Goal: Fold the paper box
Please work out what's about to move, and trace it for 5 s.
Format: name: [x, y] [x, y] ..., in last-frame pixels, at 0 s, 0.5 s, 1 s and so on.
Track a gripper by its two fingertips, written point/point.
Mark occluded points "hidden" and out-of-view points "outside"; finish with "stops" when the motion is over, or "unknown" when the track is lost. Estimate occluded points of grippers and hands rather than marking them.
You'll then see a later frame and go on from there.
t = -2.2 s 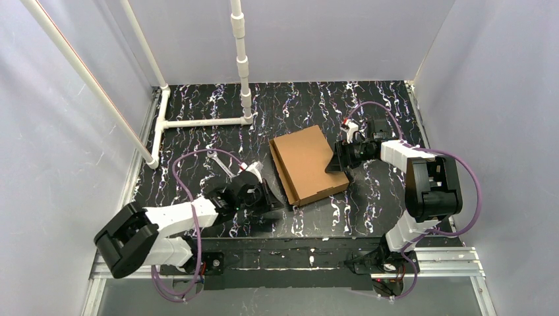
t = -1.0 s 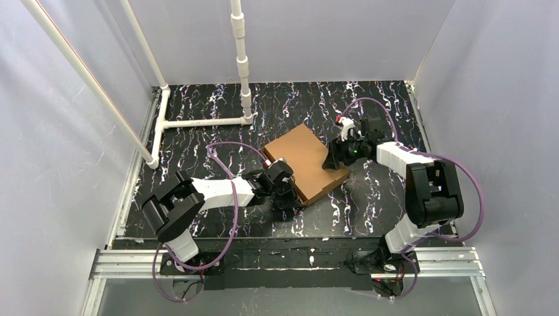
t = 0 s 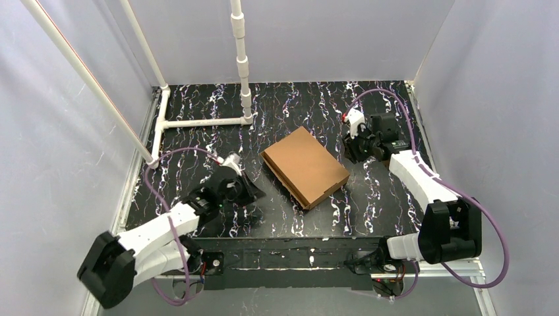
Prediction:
robot's left gripper: [265, 194]/[265, 194] [291, 213]/[291, 213] [307, 213]/[308, 212] [289, 210]/[292, 209] [253, 180]/[254, 180] [265, 168]/[265, 168] [262, 170]/[263, 169] [268, 200]/[269, 199] [294, 208]/[294, 208] [286, 210]/[286, 210] [301, 208]/[301, 207]
robot's right gripper: [346, 155]/[352, 150] [355, 166]/[355, 166] [345, 173]/[345, 173] [348, 171]/[350, 170] [331, 144]/[333, 143] [311, 146]/[312, 145] [320, 148]/[322, 145] [340, 163]/[344, 160] [334, 171]/[336, 168] [340, 168]/[344, 165] [340, 166]/[343, 163]

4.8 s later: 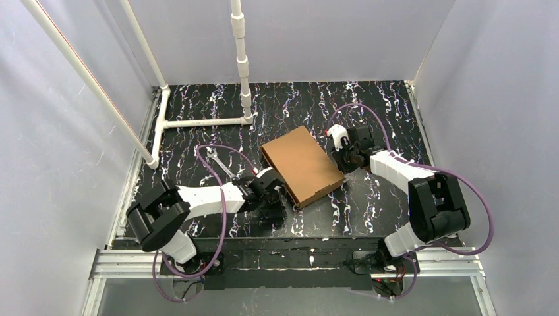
robot's left gripper: [285, 214]/[286, 214] [300, 207]/[301, 207] [280, 205]/[284, 204] [262, 166]/[264, 165] [268, 164]/[270, 163] [254, 179]/[270, 172] [269, 177]/[285, 168] [256, 147]/[268, 140] [262, 152]/[273, 144] [270, 145]/[272, 143] [254, 147]/[257, 145]
robot's right gripper: [340, 168]/[344, 165] [341, 163]/[344, 161] [339, 166]/[345, 162] [328, 144]/[333, 141] [323, 147]/[328, 142] [335, 142]/[353, 133] [321, 162]/[334, 158] [321, 156]/[333, 153] [316, 152]/[328, 148] stops

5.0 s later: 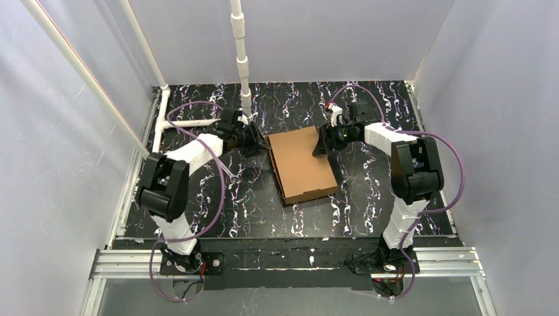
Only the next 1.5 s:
robot's left gripper: [262, 152]/[269, 148] [255, 148]/[256, 148] [258, 147]/[259, 146] [246, 153]/[246, 153]
robot's right gripper: [314, 154]/[324, 150] [313, 153]/[323, 149] [304, 154]/[312, 147] [305, 154]/[313, 148]

